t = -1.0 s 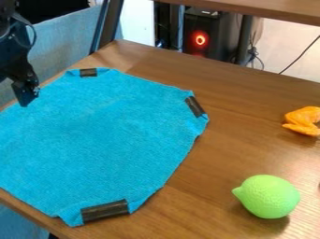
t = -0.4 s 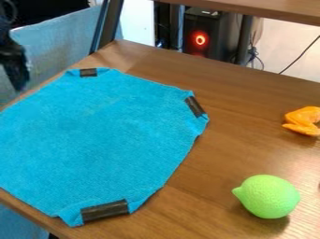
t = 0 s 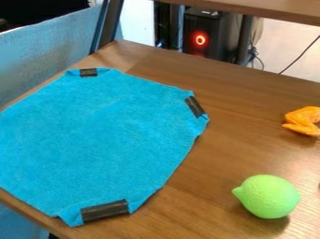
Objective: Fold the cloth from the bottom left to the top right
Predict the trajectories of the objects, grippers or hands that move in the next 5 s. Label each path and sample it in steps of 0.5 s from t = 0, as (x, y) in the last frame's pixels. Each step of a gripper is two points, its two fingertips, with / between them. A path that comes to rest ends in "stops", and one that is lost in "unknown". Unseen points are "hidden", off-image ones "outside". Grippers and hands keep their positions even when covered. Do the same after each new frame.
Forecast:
blue cloth with black taped corners: (87, 139) (87, 139) (87, 139) (83, 140) (84, 139) (96, 138) (110, 139) (117, 135) (123, 131) (130, 127) (134, 125)
black robot gripper: outside outside outside outside outside outside (78, 92)/(86, 91) (102, 95)/(110, 93) (127, 98)/(134, 96) (152, 100)/(158, 98) (166, 100)/(172, 98)

